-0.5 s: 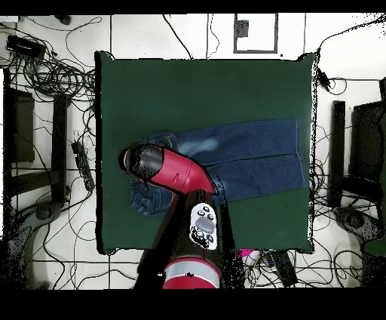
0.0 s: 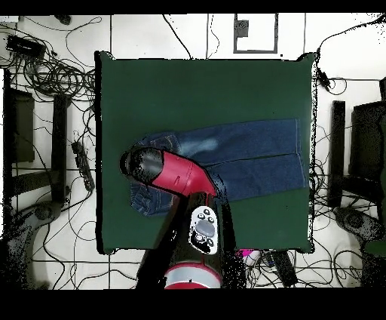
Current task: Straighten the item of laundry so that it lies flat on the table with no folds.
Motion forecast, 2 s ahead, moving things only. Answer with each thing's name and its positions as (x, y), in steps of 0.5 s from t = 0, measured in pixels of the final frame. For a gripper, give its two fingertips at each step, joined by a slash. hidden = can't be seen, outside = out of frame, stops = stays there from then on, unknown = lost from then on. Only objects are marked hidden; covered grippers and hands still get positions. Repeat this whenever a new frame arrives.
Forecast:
gripper: (153, 159)/(153, 171) (167, 163)/(167, 176) (167, 162)/(167, 175) (157, 168)/(158, 180) (147, 171)/(148, 182)

